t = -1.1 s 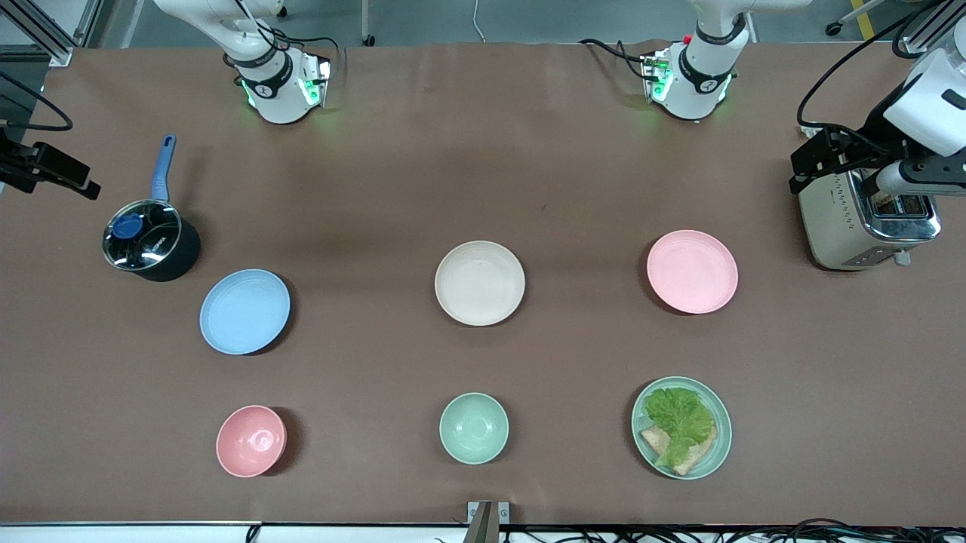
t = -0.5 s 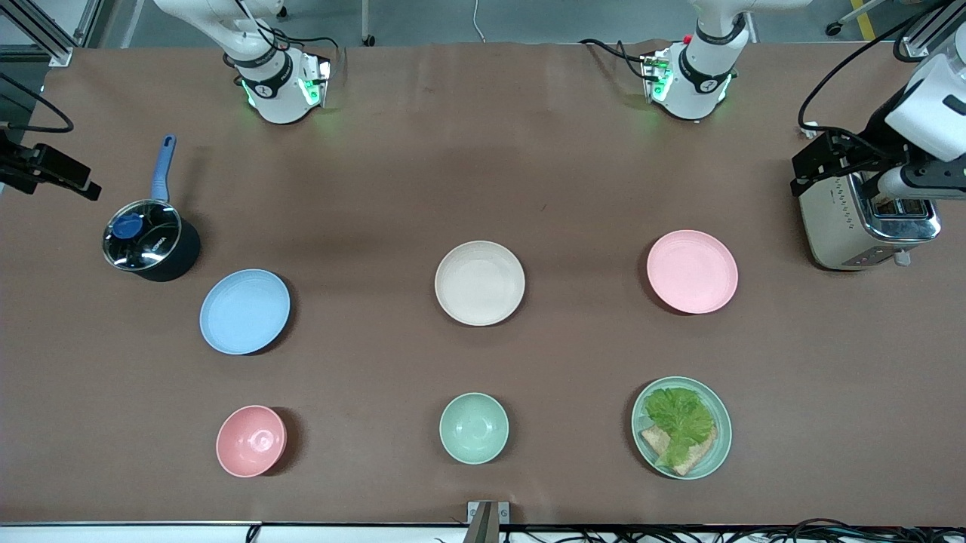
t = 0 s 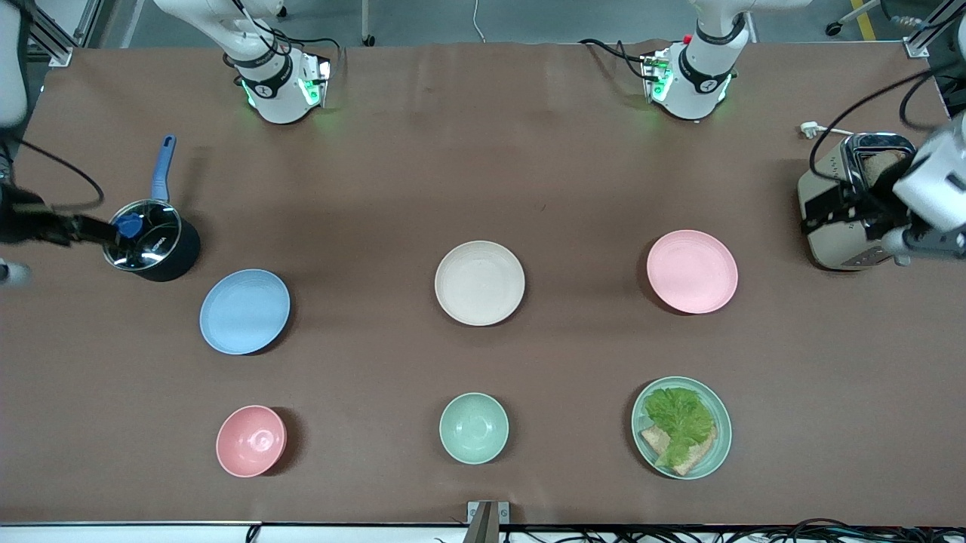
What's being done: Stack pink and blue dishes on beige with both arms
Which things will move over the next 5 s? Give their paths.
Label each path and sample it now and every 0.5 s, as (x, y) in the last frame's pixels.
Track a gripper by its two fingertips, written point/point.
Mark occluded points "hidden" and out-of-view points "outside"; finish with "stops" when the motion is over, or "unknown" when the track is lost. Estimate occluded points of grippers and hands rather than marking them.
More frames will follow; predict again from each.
blue plate: (244, 311) (244, 311) (244, 311) (245, 311) (252, 310) (288, 299) (399, 290) (448, 279) (460, 272) (467, 266) (476, 265)
pink plate: (693, 271) (693, 271) (693, 271) (693, 271) (691, 272) (666, 273) (577, 266) (506, 271) (482, 282) stops
robot's left gripper: (804, 230)/(863, 235) (767, 265)/(810, 279) (746, 279)/(774, 288) (730, 275)/(751, 281) (731, 280)/(734, 281) (728, 285)/(729, 286) (608, 268)/(610, 269) (546, 267)/(548, 267) (524, 269)/(526, 269) (517, 274)/(538, 272) (564, 288)/(609, 290)
robot's right gripper: (71, 239)/(123, 242) (140, 296)/(175, 295) (185, 311)/(214, 306) (208, 309)/(223, 306) (215, 307)/(217, 307) (235, 293)/(237, 293) (374, 281)/(376, 281) (405, 273)/(408, 273) (420, 266)/(422, 266) (423, 262)/(426, 262) (435, 257)/(440, 256)

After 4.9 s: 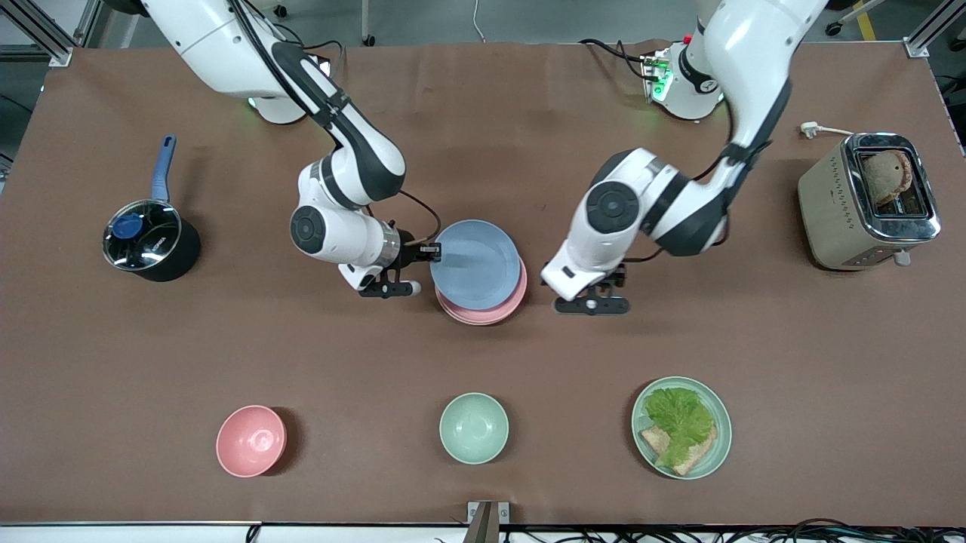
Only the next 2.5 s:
robot's left gripper: (555, 286)/(598, 287) (617, 283)/(669, 289) (730, 228)/(794, 235) (781, 166)/(849, 168) (806, 173)/(877, 175) (806, 179)/(876, 180)
robot's right gripper: (434, 257)/(438, 257) (418, 266)/(442, 264) (203, 262)/(250, 267) (42, 199)/(98, 213) outside/(65, 198) outside/(57, 201)

